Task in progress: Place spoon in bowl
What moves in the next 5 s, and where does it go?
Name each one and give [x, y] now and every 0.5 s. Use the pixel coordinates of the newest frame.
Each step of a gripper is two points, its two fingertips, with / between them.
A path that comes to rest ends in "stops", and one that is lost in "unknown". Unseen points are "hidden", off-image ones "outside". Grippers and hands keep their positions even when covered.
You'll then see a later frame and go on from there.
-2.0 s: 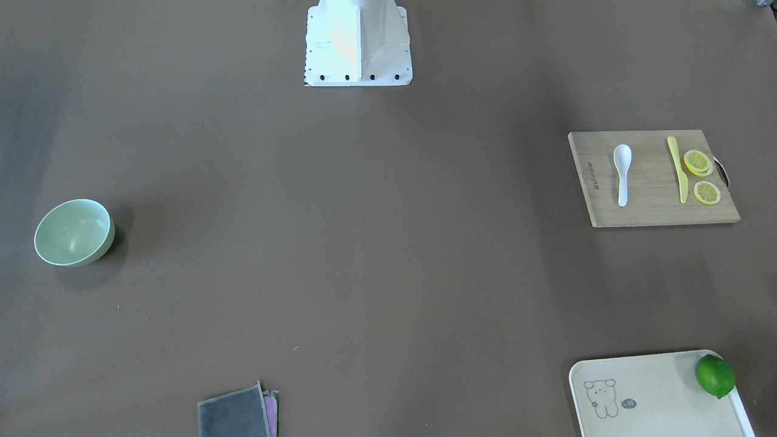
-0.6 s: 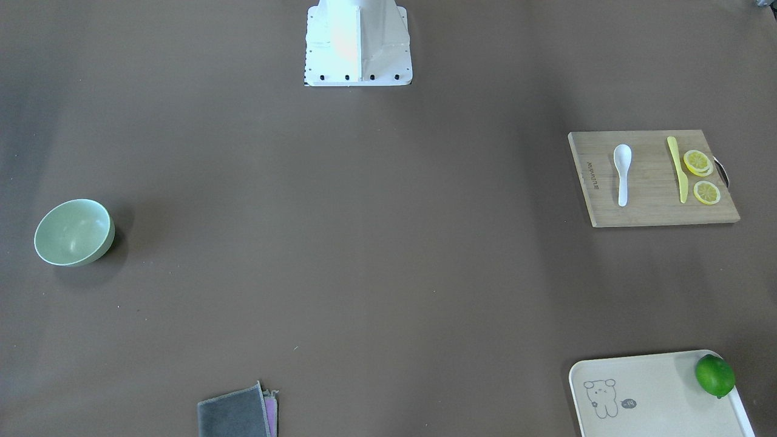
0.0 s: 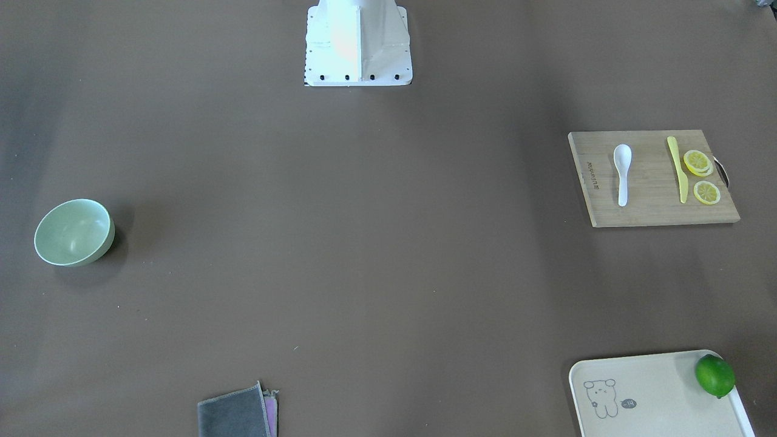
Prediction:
light green bowl: [74, 233] [74, 233] [74, 233] [74, 233] [74, 233] [74, 233] [74, 233] [74, 233] [74, 233] [74, 234] [127, 223]
robot's left gripper: outside outside outside outside outside/[774, 146] [770, 163]/[732, 155] [713, 173]/[676, 165] [702, 175]/[665, 167] [702, 175]/[665, 167] [702, 174]/[665, 166] [694, 162]/[660, 154]
robot's right gripper: outside outside outside outside outside outside [5, 211]/outside [41, 232]/[0, 242] [57, 235]/[23, 244] [52, 240]/[36, 243] [66, 242]/[64, 242]

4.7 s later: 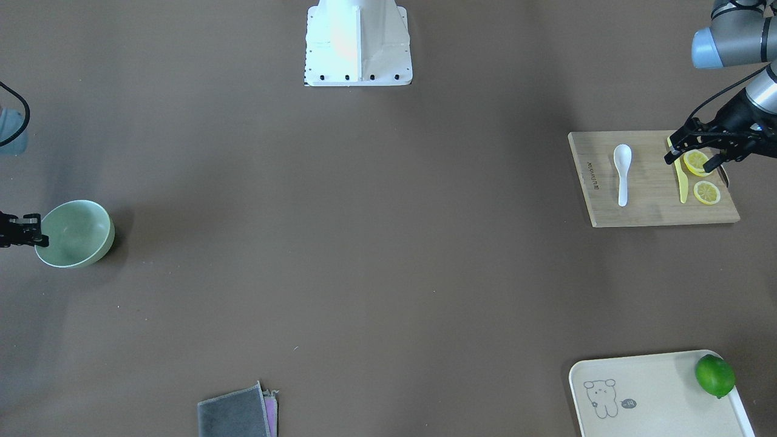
light green bowl: [74, 234] [155, 217] [235, 199] [306, 183] [325, 173] [344, 162] [351, 162] [356, 162] stops
white spoon: [623, 172] [623, 172] [623, 172] [623, 172] [621, 172] [619, 172] [578, 166] [533, 158] [471, 147] [399, 134] [357, 129]
robot's left gripper: [703, 170]/[667, 162] [682, 164]/[650, 155] [650, 179]/[621, 169] [638, 184]/[613, 175] [628, 182]/[610, 176] [620, 181]/[615, 179] [608, 177]/[606, 176] [550, 169]/[548, 168] [430, 149]/[428, 148] [359, 131]/[356, 130] [357, 136]/[354, 135]
robot's right gripper: [48, 241]/[44, 242] [97, 241]/[95, 241] [211, 212]/[209, 212] [286, 185]/[284, 185] [308, 174]/[307, 174] [318, 166]/[317, 167] [327, 162]/[325, 162] [333, 161]/[318, 163] [274, 155]/[234, 159] [193, 172]/[150, 176] [178, 174]/[136, 177]

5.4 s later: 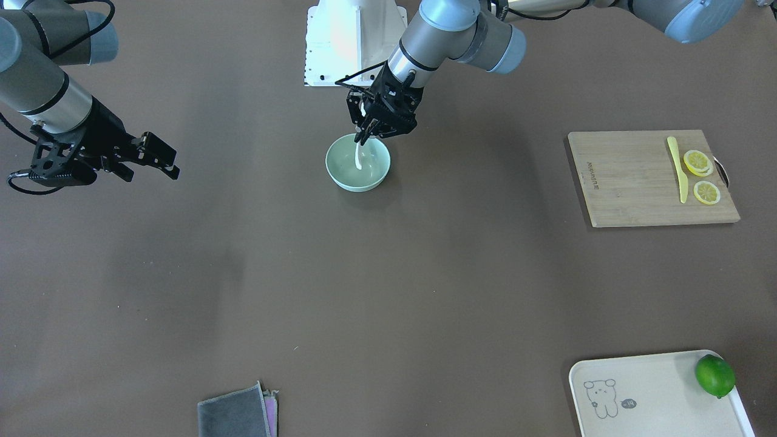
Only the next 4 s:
robot's left gripper: [361, 143]/[358, 142] [378, 157]/[356, 146] [456, 189]/[417, 170] [612, 212]/[571, 192] [748, 192]/[702, 173] outside/[764, 154] outside outside outside/[769, 136]
robot's right gripper: [176, 175]/[134, 177] [174, 176]/[132, 178] [125, 185]/[81, 188] outside outside outside outside outside outside

